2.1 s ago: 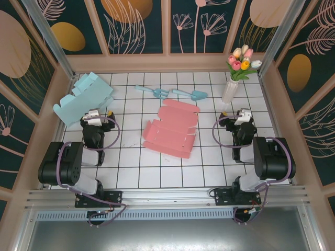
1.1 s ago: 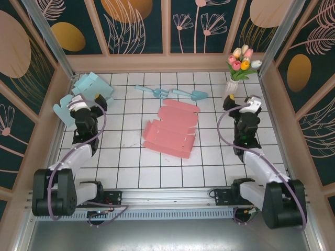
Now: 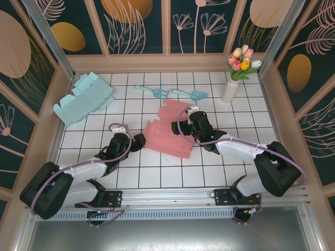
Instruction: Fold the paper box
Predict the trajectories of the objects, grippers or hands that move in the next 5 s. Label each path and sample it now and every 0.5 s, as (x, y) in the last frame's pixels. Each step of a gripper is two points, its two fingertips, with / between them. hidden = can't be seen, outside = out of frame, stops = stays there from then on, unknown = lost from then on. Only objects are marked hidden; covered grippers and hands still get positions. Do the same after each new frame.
pink paper box: (172, 130) (173, 125) (176, 112) (179, 111) (180, 114) (185, 113) (191, 113) (192, 118) (191, 121) (187, 114) (179, 105)
robot's left gripper: (131, 140)/(143, 136) (146, 131)/(146, 131) (147, 113)/(147, 113) (150, 111)/(150, 111) (153, 113)/(153, 114) (134, 113)/(147, 121) (142, 111)/(154, 120) (153, 114)/(162, 126) (146, 118)/(156, 128) (153, 125)/(156, 128) (155, 113)/(156, 113)
robot's right gripper: (175, 123)/(192, 119) (171, 112)/(188, 106) (175, 104)/(179, 89) (167, 107)/(166, 92) (162, 106)/(162, 103) (184, 92)/(184, 92) (194, 97)/(194, 96) (194, 98)/(194, 98) (196, 98)/(196, 98) (197, 100)/(197, 99) (187, 100)/(189, 85)

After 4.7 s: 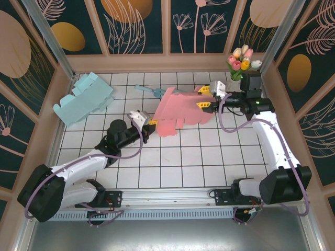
pink paper box: (183, 110) (176, 101) (175, 103) (176, 108) (178, 112) (181, 113) (184, 114) (176, 109) (181, 111) (182, 119) (183, 122)
robot's left gripper: (157, 121)/(157, 122) (155, 112)/(155, 113) (160, 116)/(160, 116) (159, 119)/(160, 119) (160, 120)/(160, 121) (157, 121)/(158, 121) (132, 118)/(144, 124) (116, 114)/(130, 115) (123, 105)/(137, 106) (136, 92)/(146, 94) (148, 91)/(157, 94)
robot's right gripper: (197, 104)/(198, 93) (176, 98)/(176, 83) (174, 100)/(171, 91) (175, 100)/(172, 94) (177, 99)/(175, 94) (176, 97)/(176, 97) (193, 89)/(193, 89) (189, 102)/(189, 101) (194, 93)/(194, 93) (195, 99)/(195, 99) (195, 99)/(195, 99)

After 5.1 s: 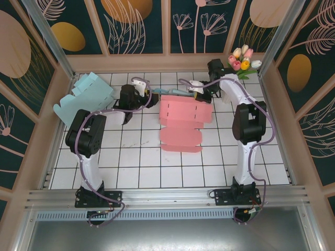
pink paper box: (184, 122) (187, 122) (188, 126) (185, 129) (179, 129) (181, 131) (186, 135) stops
robot's left gripper: (149, 91)/(158, 94) (165, 92)/(172, 95) (168, 96)/(175, 100) (157, 105)/(166, 110) (149, 102)/(160, 107) (154, 105)/(162, 109) (164, 114)/(165, 114) (164, 114)/(164, 114) (164, 115)/(164, 115) (164, 116)/(164, 117) (149, 115)/(158, 119)
robot's right gripper: (195, 99)/(195, 99) (196, 97)/(196, 97) (197, 101)/(197, 101) (191, 101)/(191, 101) (189, 103)/(189, 103) (189, 105)/(189, 105) (185, 108)/(184, 102) (185, 114)/(185, 108) (189, 113)/(188, 110) (189, 112)/(188, 112) (191, 112)/(191, 112)

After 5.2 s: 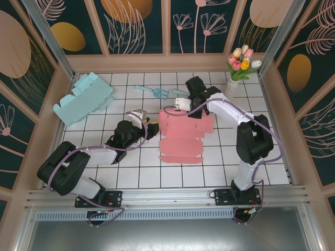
robot's left gripper: (149, 119)/(159, 122) (149, 118)/(158, 121) (146, 118)/(156, 120) (141, 115)/(151, 118) (144, 116)/(154, 118) (149, 113)/(159, 115) (140, 120)/(150, 122) (131, 129)/(142, 130) (141, 125)/(152, 129) (150, 124)/(158, 128) (156, 125)/(162, 129)
robot's right gripper: (191, 111)/(191, 111) (190, 113)/(190, 113) (189, 116)/(189, 116) (187, 116)/(187, 115) (185, 113)/(185, 113) (183, 114)/(183, 114) stops

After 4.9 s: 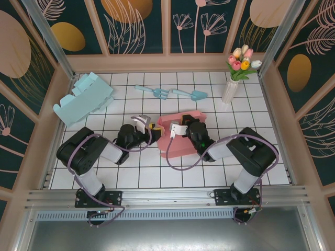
robot's left gripper: (155, 125)/(162, 129) (159, 124)/(166, 128) (158, 123)/(166, 128) (160, 121)/(169, 126) (160, 119)/(166, 120) (159, 117)/(160, 117) (159, 116)/(160, 116) (152, 116)/(159, 115) (146, 120)/(157, 122) stops

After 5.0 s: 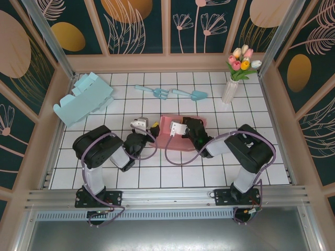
robot's left gripper: (147, 120)/(157, 123) (142, 121)/(152, 123) (143, 121)/(154, 124) (150, 123)/(160, 127) (157, 118)/(167, 122) (158, 118)/(166, 120) (160, 118)/(163, 119) (156, 119)/(165, 122) (155, 122)/(163, 124) (155, 121)/(157, 121) (150, 119)/(159, 121)

